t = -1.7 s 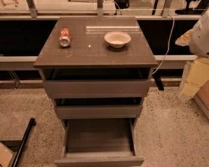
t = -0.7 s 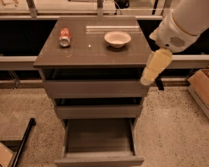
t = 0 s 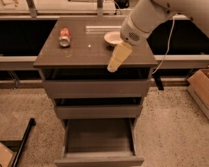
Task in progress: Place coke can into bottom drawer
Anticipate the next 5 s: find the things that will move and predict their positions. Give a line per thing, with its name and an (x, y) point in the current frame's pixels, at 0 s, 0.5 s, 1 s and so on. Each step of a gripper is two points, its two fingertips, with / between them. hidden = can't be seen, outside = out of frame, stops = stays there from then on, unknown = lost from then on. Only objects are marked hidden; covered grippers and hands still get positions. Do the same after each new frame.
red coke can: (65, 38) (65, 38) (65, 38) (65, 38) (65, 38) (65, 38) (65, 38) (65, 38) (63, 37) (61, 35) (59, 34)
robot gripper with yellow fingers: (111, 70)/(113, 64) (109, 71)/(110, 64) (101, 66)/(103, 60) (89, 54)/(91, 49) (82, 48)/(85, 43) (78, 46)/(80, 41) (70, 45)/(72, 40) (60, 43)/(63, 38) (56, 42)/(60, 36) (55, 41)/(60, 35) (54, 40)/(59, 33)

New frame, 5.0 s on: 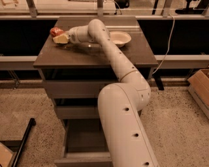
red coke can: (59, 34) (61, 35) (63, 35) (67, 39) (74, 51) (79, 60) (84, 68) (85, 80) (93, 94) (100, 104) (100, 106)
robot gripper with yellow fingers: (54, 40)/(59, 33) (58, 40)/(62, 33) (61, 40)/(66, 32) (67, 44)/(71, 35) (74, 57)/(78, 47) (80, 66)/(83, 55) (85, 75)/(88, 63) (87, 86)/(90, 74) (95, 100)/(97, 89) (102, 110)/(104, 99) (102, 113)/(104, 101)

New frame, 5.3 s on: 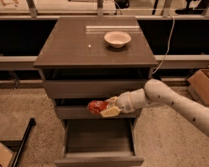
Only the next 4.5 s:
red coke can: (99, 108) (98, 115) (97, 122) (96, 126) (96, 130) (95, 137) (95, 142) (95, 143) (95, 144) (94, 145)
robot gripper with yellow fingers: (101, 114)/(104, 102) (99, 121)/(101, 110) (98, 127)/(100, 117) (98, 131)/(100, 121) (97, 135)/(99, 126) (97, 140)/(99, 132) (97, 145)/(99, 138) (96, 146)/(98, 139) (96, 147)/(98, 140) (95, 148)/(97, 141)

